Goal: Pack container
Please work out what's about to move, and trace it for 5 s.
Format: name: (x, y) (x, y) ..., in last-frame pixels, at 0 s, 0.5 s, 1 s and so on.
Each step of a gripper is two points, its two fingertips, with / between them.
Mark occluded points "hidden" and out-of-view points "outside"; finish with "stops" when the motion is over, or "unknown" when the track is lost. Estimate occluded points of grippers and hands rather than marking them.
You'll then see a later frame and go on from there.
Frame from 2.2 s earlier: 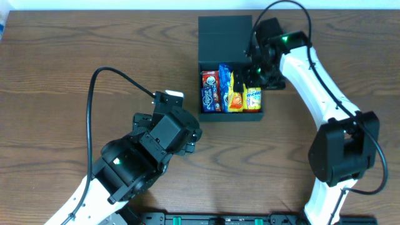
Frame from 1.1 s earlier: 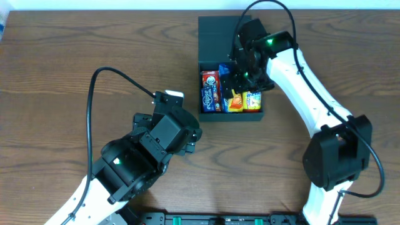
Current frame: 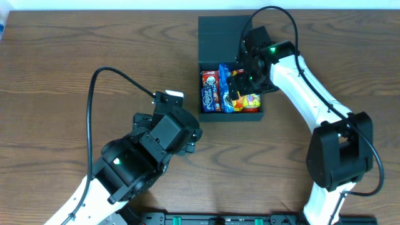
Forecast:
left gripper: (143, 119)/(190, 145) (143, 119)/(190, 145) (143, 119)/(190, 145) (143, 119)/(190, 145) (143, 119)/(190, 145) (131, 100)/(182, 115) (112, 67)/(170, 65) (151, 36)/(186, 42) (164, 17)/(185, 26) (173, 12)/(190, 22) (186, 17)/(201, 27)
right gripper: (234, 96)/(260, 88) (233, 96)/(260, 88) (231, 96)/(260, 88) (241, 111)/(280, 99) (246, 119)/(289, 106) (248, 118)/(291, 107) (250, 117)/(294, 108) (263, 123)/(310, 114) (262, 125)/(309, 117) stops

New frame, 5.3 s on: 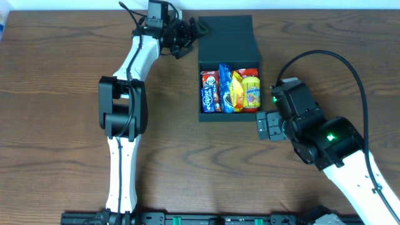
dark green box with hinged lid: (230, 70) (230, 70) (233, 69) (236, 66) (237, 67) (237, 81) (236, 96) (236, 99) stops
left gripper: (194, 21)/(208, 30) (209, 25)/(220, 34) (221, 27)/(229, 33) (227, 28)/(232, 32) (226, 29)/(230, 34) (221, 40)/(226, 48) (216, 52)/(223, 61) (182, 75)/(205, 85) (141, 102)/(185, 111) (140, 125)/(184, 141) (166, 141)/(202, 164)
right gripper: (261, 126)/(308, 117) (262, 126)/(308, 117) (262, 126)/(308, 117) (262, 126)/(308, 117) (261, 125)/(307, 117) (261, 123)/(306, 115) (260, 121)/(305, 114) (253, 117)/(296, 109) (244, 111)/(285, 104) (239, 106)/(278, 99) (235, 106)/(271, 99)

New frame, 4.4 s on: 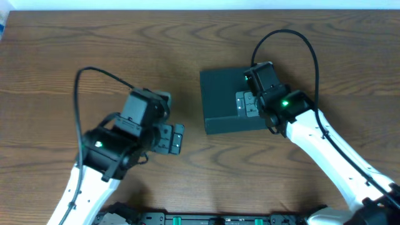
left gripper: (134, 122)/(180, 136) (160, 138)/(198, 159) (166, 141)/(202, 165) (180, 139)/(214, 164) (190, 134)/(224, 158) (192, 129)/(225, 147) (191, 128)/(224, 142) (190, 128)/(223, 139) (186, 123)/(218, 134) (152, 115)/(192, 117) (125, 95)/(171, 92)
right gripper: (239, 106)/(279, 99) (236, 106)/(272, 99) (242, 102)/(279, 98) (255, 94)/(292, 97) (256, 94)/(294, 97) (256, 94)/(294, 98) (256, 94)/(294, 98) (256, 94)/(294, 98) (256, 94)/(294, 98) (275, 97)/(318, 104) (293, 98)/(337, 108)

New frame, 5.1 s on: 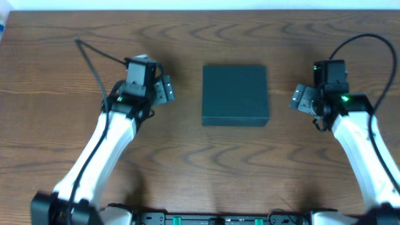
dark green box with hinged lid: (236, 95) (235, 95) (233, 94) (221, 94) (219, 94) (221, 95) stops
left gripper: (124, 88)/(170, 84) (131, 83)/(175, 83) (131, 83)/(175, 83) (131, 83)/(175, 83) (141, 87)/(180, 90) (150, 90)/(186, 98) (151, 91)/(188, 98) (136, 97)/(178, 101) (109, 119)/(162, 120) (94, 138)/(152, 140) (92, 143)/(150, 144)
right gripper: (294, 97)/(338, 108) (278, 97)/(317, 105) (267, 94)/(305, 100) (255, 96)/(292, 99) (257, 92)/(295, 96) (258, 88)/(296, 94) (260, 87)/(299, 92) (269, 93)/(315, 98) (286, 125)/(345, 130) (296, 157)/(362, 163) (295, 164)/(362, 168)

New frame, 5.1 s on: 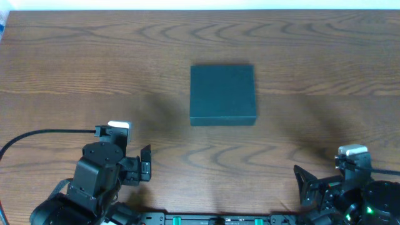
left gripper: (91, 144)/(149, 145) (91, 144)/(150, 146) (91, 144)/(150, 146) (91, 144)/(150, 145) (91, 144)/(150, 145) (92, 146)/(149, 147) (95, 160)/(145, 157) (99, 161)/(147, 160) (103, 163)/(148, 162) stops
right gripper: (295, 166)/(362, 169) (306, 162)/(369, 170) (286, 165)/(339, 162) (285, 167)/(336, 164) (284, 169)/(333, 166) stops

